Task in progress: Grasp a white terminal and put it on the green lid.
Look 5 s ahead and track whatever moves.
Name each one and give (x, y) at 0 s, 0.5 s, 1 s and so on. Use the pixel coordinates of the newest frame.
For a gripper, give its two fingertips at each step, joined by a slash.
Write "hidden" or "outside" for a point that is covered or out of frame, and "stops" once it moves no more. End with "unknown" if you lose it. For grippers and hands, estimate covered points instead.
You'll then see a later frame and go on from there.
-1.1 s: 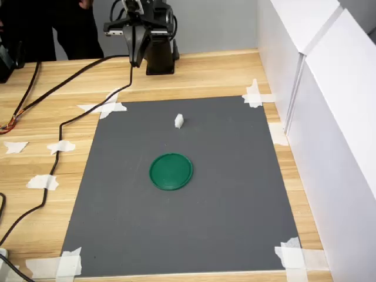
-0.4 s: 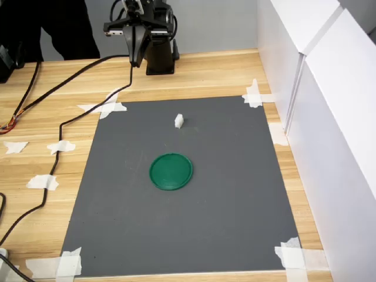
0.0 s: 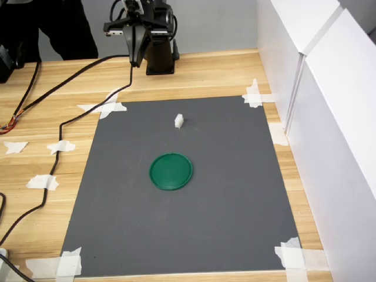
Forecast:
gripper: (136, 66)/(136, 66) (136, 66)/(136, 66) (136, 66)/(136, 66) (130, 56)/(130, 56) (131, 57)/(131, 57) (142, 75)/(137, 75) (141, 81)/(137, 81) (169, 77)/(138, 85) (190, 89)/(157, 98) (191, 105)/(159, 112) (191, 117)/(160, 123)

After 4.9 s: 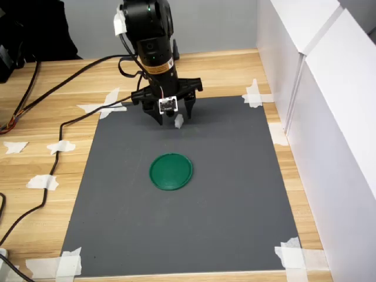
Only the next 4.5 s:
white terminal: (179, 121) (179, 121) (179, 121) (178, 120) (172, 135) (161, 164) hidden (168, 166) stops
gripper: (191, 115)/(160, 122) (191, 119)/(163, 125) (182, 121)/(173, 123) (181, 122)/(176, 123) (181, 127)/(177, 128) (164, 167)/(159, 168) (173, 167)/(164, 170) (181, 152)/(142, 162) (134, 78)/(132, 78) (136, 66)/(136, 66)

